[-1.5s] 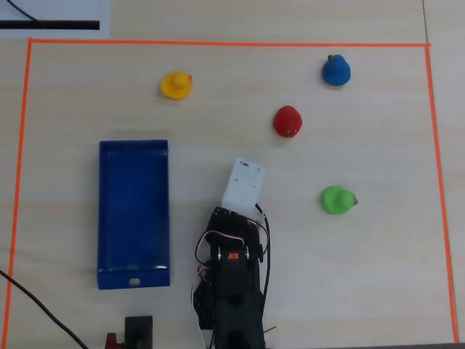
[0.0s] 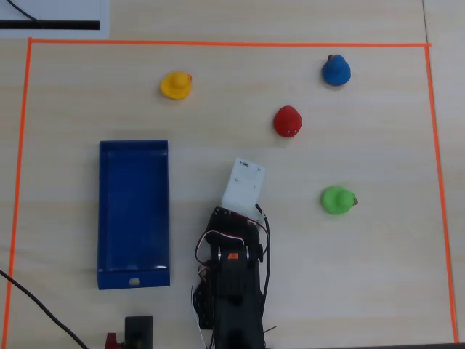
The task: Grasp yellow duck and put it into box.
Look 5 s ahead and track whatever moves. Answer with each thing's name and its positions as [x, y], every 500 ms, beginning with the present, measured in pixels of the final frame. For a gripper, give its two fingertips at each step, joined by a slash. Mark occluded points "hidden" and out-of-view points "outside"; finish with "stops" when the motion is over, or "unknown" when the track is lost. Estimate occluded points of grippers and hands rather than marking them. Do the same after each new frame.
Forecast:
yellow rubber duck: [176, 85] [176, 85] [176, 85] [176, 85] [176, 85] [176, 85] hidden [187, 155] hidden hidden [139, 253]
gripper: [229, 215]/[229, 215] [229, 215]/[229, 215] [229, 214]/[229, 214] [211, 168]/[175, 156] [185, 104]/[147, 89] [195, 88]/[160, 74] [191, 84]/[187, 82] [207, 100]/[203, 97] [169, 193]/[165, 192] [136, 214]/[132, 213] [156, 193]/[140, 188]

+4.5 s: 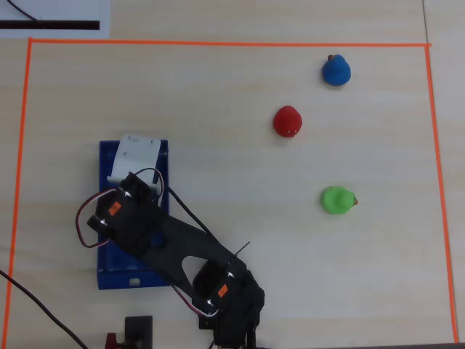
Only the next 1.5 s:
gripper: [136, 214]/[132, 213] [156, 193]/[140, 188] [229, 185]/[229, 185] [235, 216]/[235, 216]

